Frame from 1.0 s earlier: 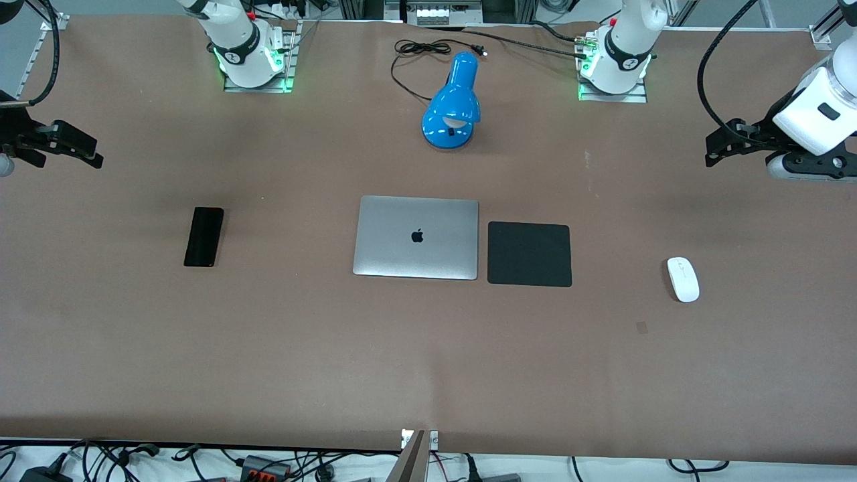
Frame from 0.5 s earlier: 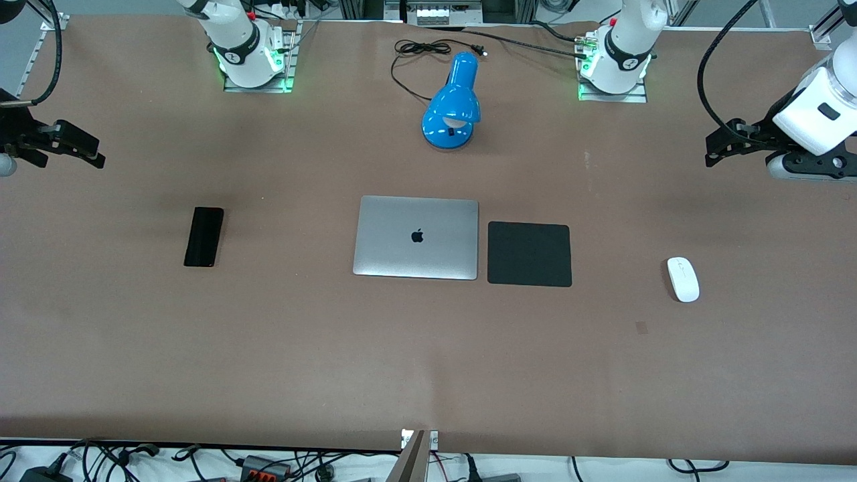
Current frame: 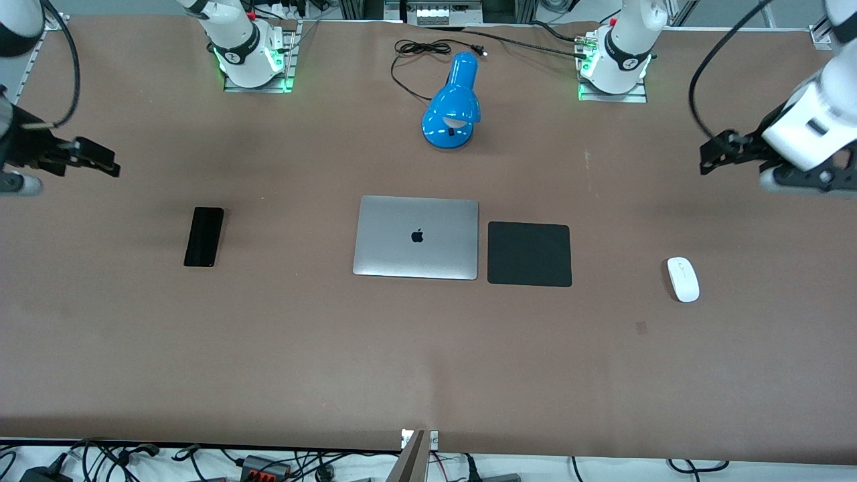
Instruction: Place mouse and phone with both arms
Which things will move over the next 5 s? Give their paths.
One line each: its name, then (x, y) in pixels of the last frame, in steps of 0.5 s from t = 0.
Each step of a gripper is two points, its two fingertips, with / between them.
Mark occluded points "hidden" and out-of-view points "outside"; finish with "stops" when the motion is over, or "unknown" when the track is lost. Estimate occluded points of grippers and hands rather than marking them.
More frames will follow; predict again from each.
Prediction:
black phone: (204, 237) (204, 237) (204, 237) (204, 237) (204, 237) (204, 237) (204, 237) (204, 237) (213, 236) (252, 238) (303, 236)
white computer mouse: (683, 278) (683, 278) (683, 278) (683, 278) (683, 278) (683, 278) (682, 279) (663, 277) (595, 264) (539, 253) (533, 253)
robot's left gripper: (702, 171)/(756, 174) (686, 201)/(736, 203) (706, 261)/(750, 259) (696, 292)/(734, 287) (680, 290)/(715, 286) (672, 287)/(705, 283) (671, 284)/(694, 281) (657, 282)/(681, 282) (572, 265)/(596, 267) (528, 256)/(551, 256) (521, 255)/(544, 256)
robot's right gripper: (67, 173)/(116, 173) (109, 214)/(152, 214) (159, 233)/(196, 233) (174, 235)/(208, 236) (183, 232)/(216, 233) (186, 230)/(218, 232) (187, 229)/(219, 231) (190, 230)/(216, 231) (193, 228)/(221, 228) (244, 229)/(274, 228) (286, 226)/(314, 231)

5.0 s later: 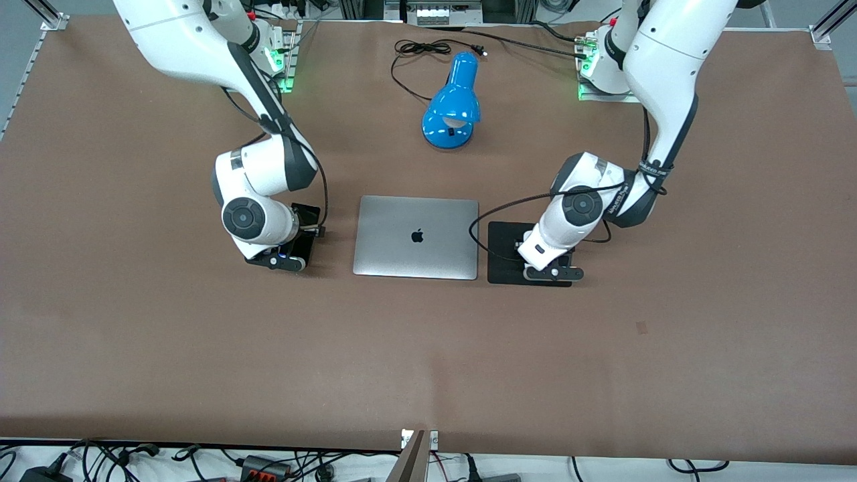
black phone: (303, 236) (321, 234) stops
robot's left gripper: (521, 255)/(544, 256) (521, 253)/(556, 253) (563, 247)/(605, 250) (670, 226)/(720, 236) (699, 199)/(753, 210) (712, 177)/(764, 182) (710, 165)/(763, 170) (701, 159)/(756, 165) stops
robot's right gripper: (286, 226)/(314, 231) (305, 224)/(332, 230) (308, 224)/(336, 231) (279, 227)/(316, 235) (160, 225)/(206, 231) (50, 226)/(104, 229) (16, 220)/(73, 221) (36, 202)/(89, 202) (41, 191)/(93, 193) (41, 188)/(93, 189) (49, 188)/(101, 189)

